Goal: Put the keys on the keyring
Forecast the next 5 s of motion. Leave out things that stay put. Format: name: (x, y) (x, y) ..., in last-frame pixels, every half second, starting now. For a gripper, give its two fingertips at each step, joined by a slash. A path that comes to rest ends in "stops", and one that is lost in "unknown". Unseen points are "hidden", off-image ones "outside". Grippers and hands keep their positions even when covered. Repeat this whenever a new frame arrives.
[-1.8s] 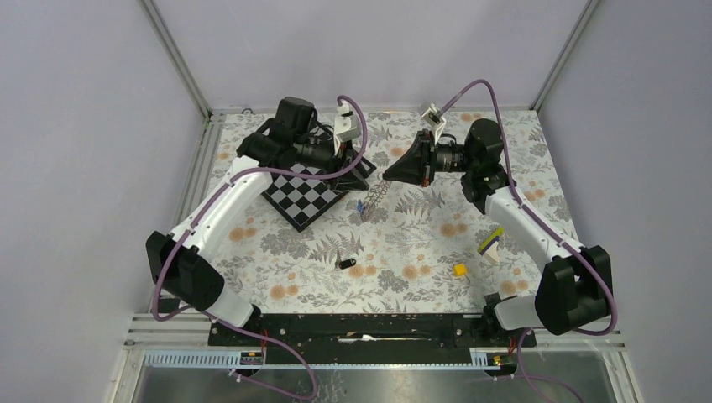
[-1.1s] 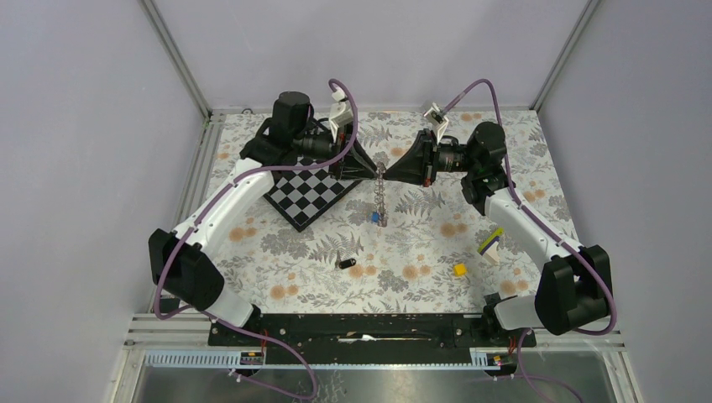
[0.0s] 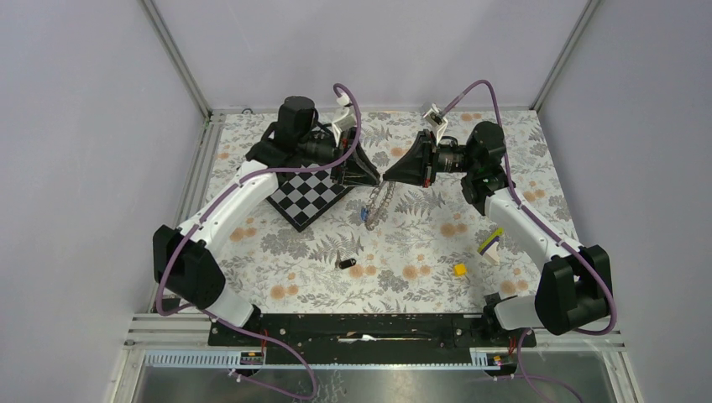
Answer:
blue-tagged key: (364, 214) (377, 221) (377, 222) (376, 222) (376, 224) (373, 225) (367, 222) (369, 224) (380, 230) (376, 226) (371, 222)
robot's left gripper: (381, 177)/(380, 183) (384, 179)/(384, 182) (383, 183)/(383, 183) (384, 186)/(384, 186) stops
robot's right gripper: (383, 175)/(383, 175) (383, 177)/(383, 177) (384, 180)/(384, 178) (391, 189)/(392, 178) (389, 192)/(390, 180) (388, 194)/(389, 185) (387, 190)/(387, 190) stops

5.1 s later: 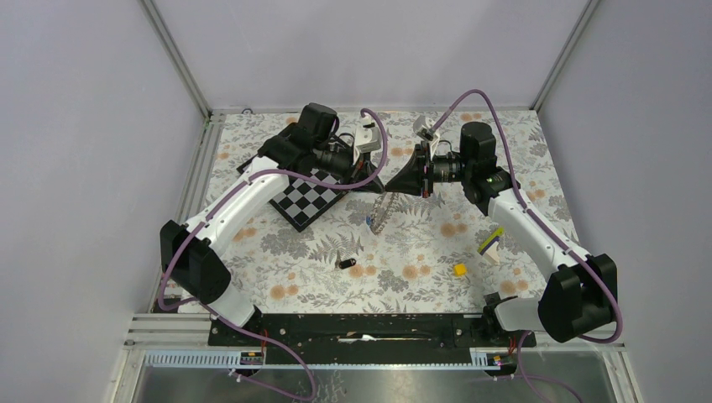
large metal keyring: (384, 212) (384, 212) (383, 214) (383, 215) (378, 209) (370, 192) (365, 179) (364, 174) stops
blue-tagged key: (369, 220) (371, 223) (374, 226) (375, 227) (372, 225) (367, 211) (365, 198) (367, 191) stops
robot's left gripper: (385, 191)/(385, 191) (385, 190)/(385, 192) (385, 190)/(385, 192) (385, 191)/(385, 191) (381, 187)/(381, 187) (366, 176)/(366, 176) (366, 161)/(366, 161) (363, 154)/(363, 154) stops
robot's right gripper: (385, 186)/(385, 186) (385, 187)/(385, 187) (385, 187)/(385, 187) (385, 188)/(385, 188) (391, 192)/(396, 172) (392, 224)/(397, 202) (374, 259)/(374, 235) (360, 274)/(359, 253) (340, 274)/(337, 257) (340, 271)/(338, 261) (339, 268)/(338, 262)

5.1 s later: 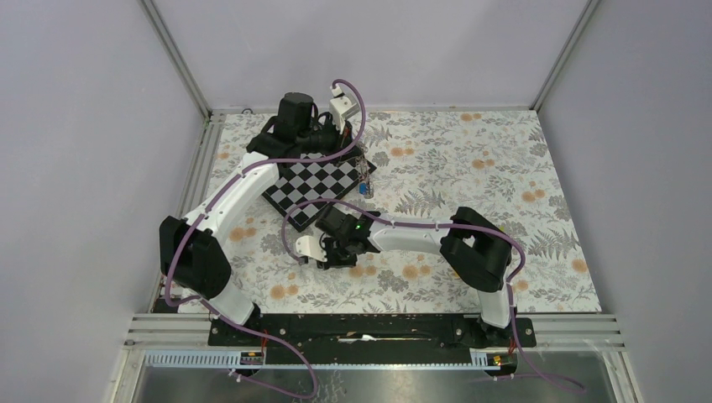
black-tagged key: hidden hidden (344, 268) (342, 269) (345, 276) (347, 276) (348, 276) (348, 277) (345, 278) (346, 275) (358, 257)
robot's right gripper: (338, 267)/(337, 262) (337, 266)/(337, 263) (336, 263)/(336, 262) (336, 263)/(336, 263) (340, 270)/(340, 270) (341, 271)/(341, 270) (342, 273)/(341, 269) (342, 274)/(341, 271) (341, 273)/(341, 273) (342, 271)/(342, 271) (353, 250)/(353, 250)

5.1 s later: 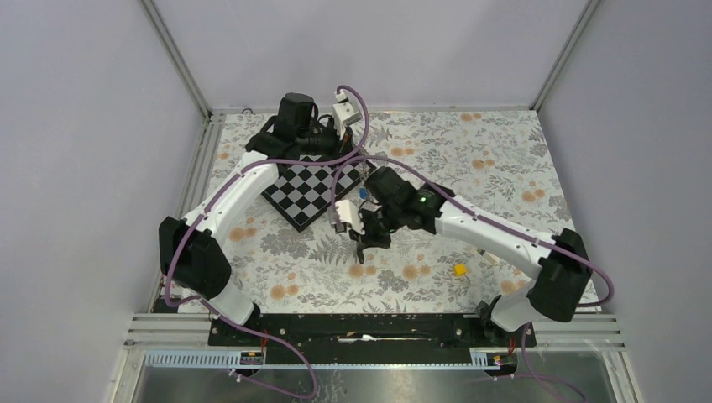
large metal keyring: (363, 175) (365, 179) (379, 213) stops
blue-tagged key: (363, 194) (363, 198) (374, 226) (370, 228) (372, 230) (369, 232) (367, 231) (366, 230) (366, 230) (374, 232) (376, 232)
black-tagged key: (360, 254) (385, 232) (389, 210) (387, 206) (385, 206) (386, 207) (385, 207) (384, 206) (385, 205) (389, 204) (390, 208)
robot's left gripper: (363, 157)/(363, 157) (364, 162)/(364, 162) (375, 191)/(375, 191) (375, 196)/(375, 196) stops
robot's right gripper: (358, 247)/(358, 247) (384, 226)/(384, 226) (389, 202)/(389, 202) (386, 195)/(386, 195) (382, 196)/(382, 196) (381, 195)/(381, 195) (383, 195)/(383, 195) (383, 197)/(383, 197) (383, 198)/(383, 198) (382, 194)/(382, 194) (393, 201)/(393, 201)

